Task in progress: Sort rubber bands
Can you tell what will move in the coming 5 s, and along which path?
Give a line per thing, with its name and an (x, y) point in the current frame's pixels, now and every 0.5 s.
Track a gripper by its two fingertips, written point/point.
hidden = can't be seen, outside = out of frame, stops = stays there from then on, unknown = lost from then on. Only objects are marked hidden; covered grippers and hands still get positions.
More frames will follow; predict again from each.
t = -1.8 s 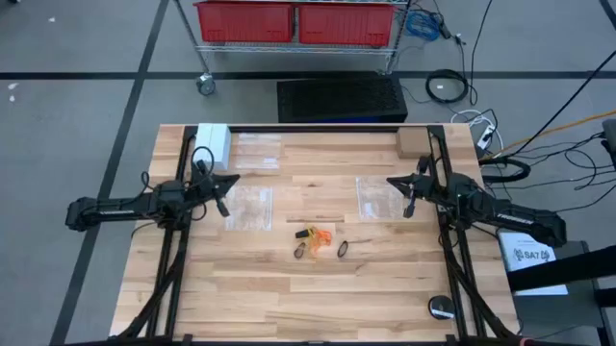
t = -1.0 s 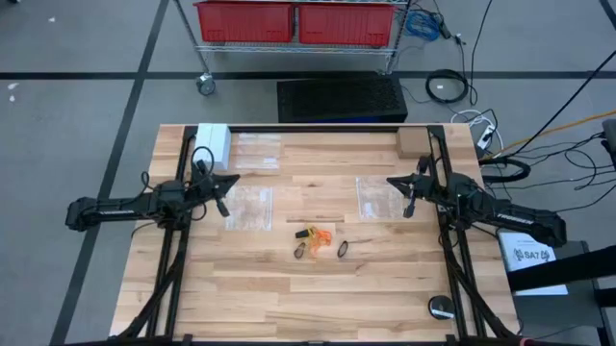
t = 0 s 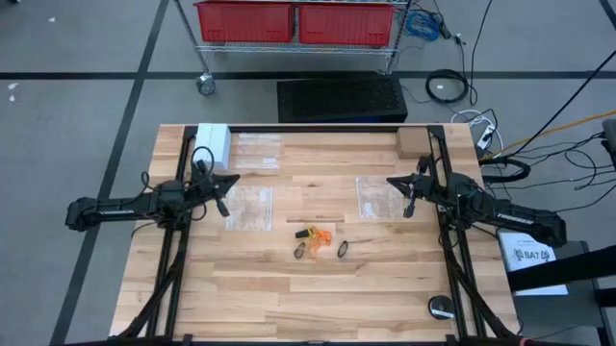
clear plastic zip bag: (380, 197) (380, 197) (380, 197) (380, 197) (380, 197) (380, 197) (379, 197) (378, 198) (364, 198) (343, 199) (321, 202)
robot's left gripper: (241, 177)/(242, 178) (241, 177)/(242, 178) (241, 177)/(242, 178) (241, 177)/(242, 178) (241, 177)/(242, 178) (241, 177)/(242, 178) (241, 177)/(242, 178) (241, 177)/(242, 178) (241, 176)/(242, 177) (246, 195)/(246, 196) (255, 197)/(255, 205)
robot's right gripper: (386, 179)/(386, 179) (386, 179)/(386, 179) (387, 176)/(387, 176) (386, 173)/(386, 173) (370, 186)/(373, 183) (358, 197)/(363, 193) (358, 199)/(364, 197) (360, 199)/(364, 197) (342, 198)/(342, 198) (320, 204)/(320, 203) (308, 215)/(308, 215)

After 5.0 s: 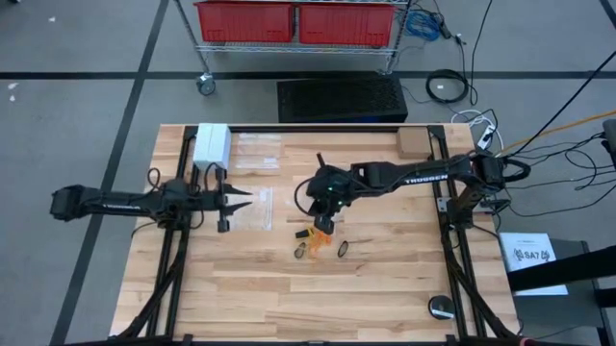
clear plastic zip bag: (321, 202) (301, 215) (294, 221) (291, 222) (286, 212) (282, 202) stops
robot's left gripper: (255, 197)/(255, 205) (274, 207)/(273, 216) (286, 208)/(285, 217) (285, 220)/(284, 222) (286, 212)/(286, 212) (286, 199)/(286, 199) stops
robot's right gripper: (308, 215)/(308, 215) (304, 223)/(304, 223) (304, 228)/(304, 228) (303, 231)/(303, 231) (304, 214)/(305, 209) (290, 204)/(290, 197) (283, 202)/(284, 195) (281, 197)/(282, 194) (297, 198)/(297, 197) (319, 203)/(320, 202) (330, 203)/(330, 202)

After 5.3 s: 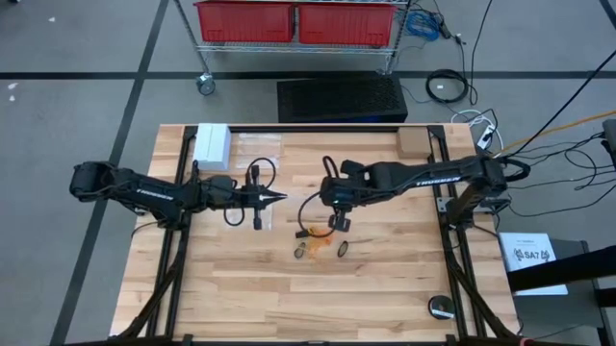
robot's right gripper: (335, 198)/(335, 197) (340, 197)/(342, 190) (307, 188)/(307, 187) (303, 187)/(303, 187) (305, 189)/(305, 189) (304, 187)/(304, 187) (303, 189)/(303, 189) (302, 186)/(302, 186) (302, 195)/(302, 195) (303, 194)/(305, 188) (303, 195)/(304, 190)

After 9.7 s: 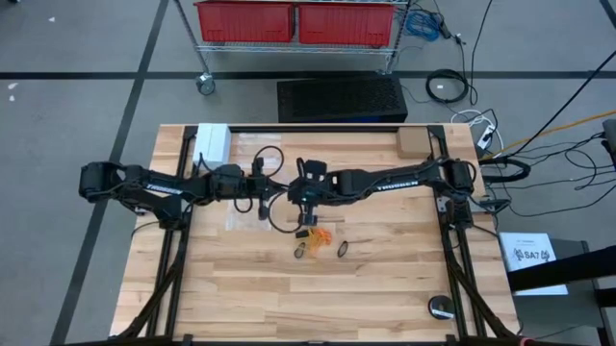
clear plastic zip bag: (287, 190) (287, 190) (290, 193) (294, 196) stops
robot's left gripper: (289, 188)/(289, 188) (289, 189)/(289, 189) (290, 191)/(290, 191) (295, 197)/(295, 197) (304, 198)/(304, 198) stops
robot's right gripper: (298, 190)/(298, 190) (298, 193)/(298, 193) (305, 201)/(307, 193) (313, 201)/(314, 198) (309, 196)/(309, 195) (306, 207)/(306, 207) (309, 196)/(309, 196) (308, 200)/(310, 195) (312, 194)/(312, 193) (306, 197)/(306, 197) (308, 199)/(309, 194)

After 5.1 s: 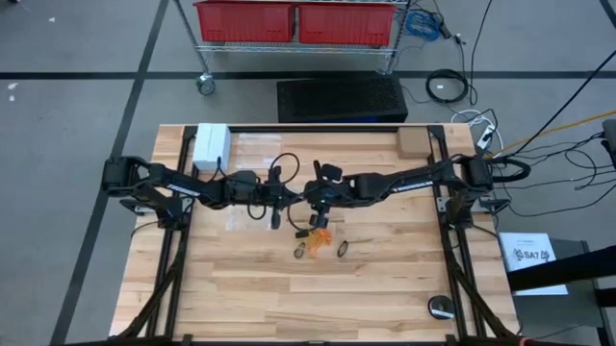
robot's right gripper: (309, 198)/(310, 192) (323, 200)/(325, 189) (344, 244)/(342, 232) (345, 260)/(339, 249) (340, 255)/(340, 254) (314, 218)/(314, 218) (310, 198)/(310, 198) (316, 199)/(316, 199) (318, 197)/(318, 197) (312, 201)/(312, 200) (311, 204)/(314, 194)

